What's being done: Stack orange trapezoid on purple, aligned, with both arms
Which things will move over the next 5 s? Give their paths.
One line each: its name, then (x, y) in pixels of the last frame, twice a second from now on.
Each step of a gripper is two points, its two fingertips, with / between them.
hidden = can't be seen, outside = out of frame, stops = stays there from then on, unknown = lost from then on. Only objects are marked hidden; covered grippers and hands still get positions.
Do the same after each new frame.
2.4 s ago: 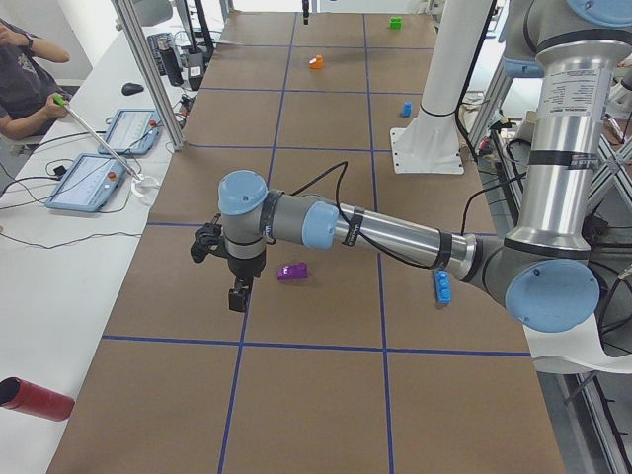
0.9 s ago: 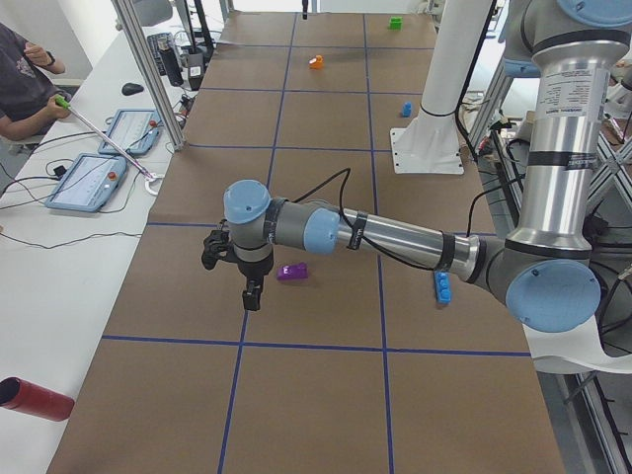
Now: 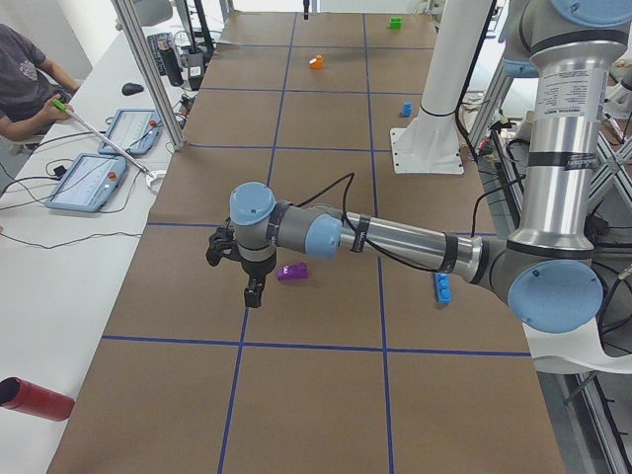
purple trapezoid block: (292, 272) (292, 272) (292, 272) (292, 272) (292, 272) (292, 272) (290, 259) (288, 245) (287, 219) (294, 171) (304, 146)
robot's left gripper: (257, 304)/(267, 273) (259, 302)/(269, 271) (263, 304)/(270, 274) (265, 298)/(273, 268) (278, 281)/(282, 255) (290, 279)/(291, 254) (294, 284)/(295, 262) (295, 276)/(295, 267) (287, 223)/(287, 215) (299, 161)/(301, 154) (307, 143)/(308, 137)

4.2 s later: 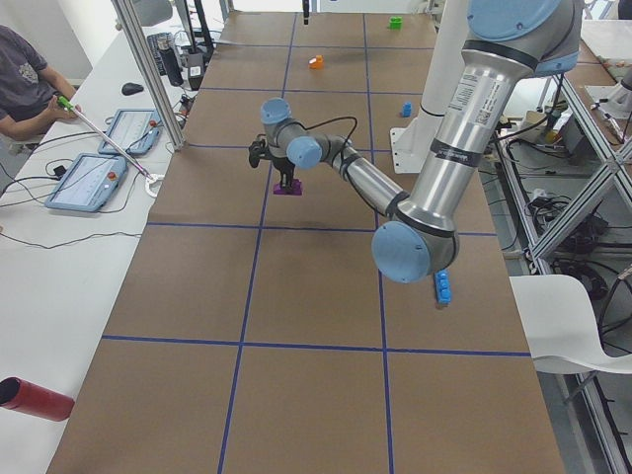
purple trapezoid block: (288, 188) (298, 162) (307, 140) (312, 143) stops
robot's left gripper: (290, 193)/(291, 185) (301, 148)/(303, 142) (309, 144)/(309, 139) (314, 147)/(314, 141) (317, 147)/(317, 142) (318, 147)/(318, 142) (313, 145)/(314, 132) (305, 132)/(305, 116) stops
robot's right gripper: (307, 23)/(306, 15) (307, 24)/(306, 16) (307, 24)/(306, 16) (307, 25)/(307, 17) (307, 25)/(307, 17) (308, 25)/(307, 17) (308, 29)/(307, 21) (307, 46)/(308, 37) (310, 59)/(312, 50) (313, 63)/(315, 54) (314, 65)/(316, 57)

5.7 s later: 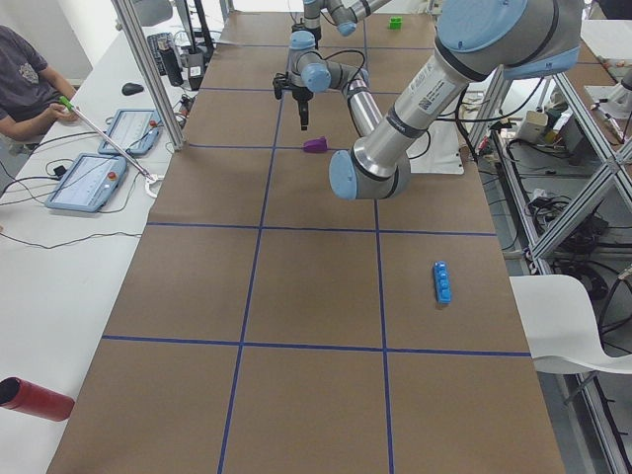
robot's left gripper: (304, 130)/(303, 115) (301, 133)/(300, 118) (297, 162)/(301, 145) (291, 177)/(296, 160) stops
robot's right gripper: (315, 64)/(316, 61) (308, 62)/(308, 58) (303, 82)/(304, 79) (317, 116)/(317, 112) (319, 130)/(319, 126) (318, 132)/(318, 127) (319, 135)/(319, 130) stops

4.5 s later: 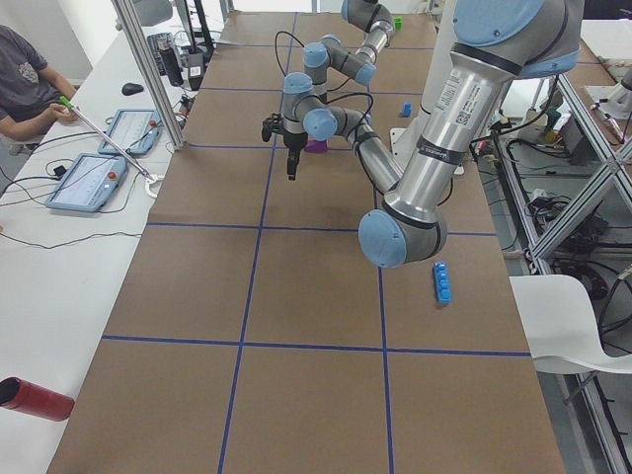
robot's left gripper: (292, 179)/(296, 162) (292, 179)/(297, 162) (292, 179)/(296, 162) (293, 179)/(297, 161) (293, 179)/(297, 161) (293, 178)/(297, 160) (284, 183)/(291, 166) (266, 222)/(279, 201) (243, 291)/(262, 265) (250, 342)/(267, 309) (253, 345)/(269, 312)
robot's right gripper: (318, 136)/(318, 131) (318, 137)/(318, 132) (320, 140)/(319, 135) (320, 141)/(320, 135) (320, 141)/(320, 136) (318, 139)/(318, 126) (305, 102)/(306, 91) (295, 59)/(295, 49) (302, 24)/(301, 15) (309, 13)/(307, 4) (311, 12)/(309, 3)

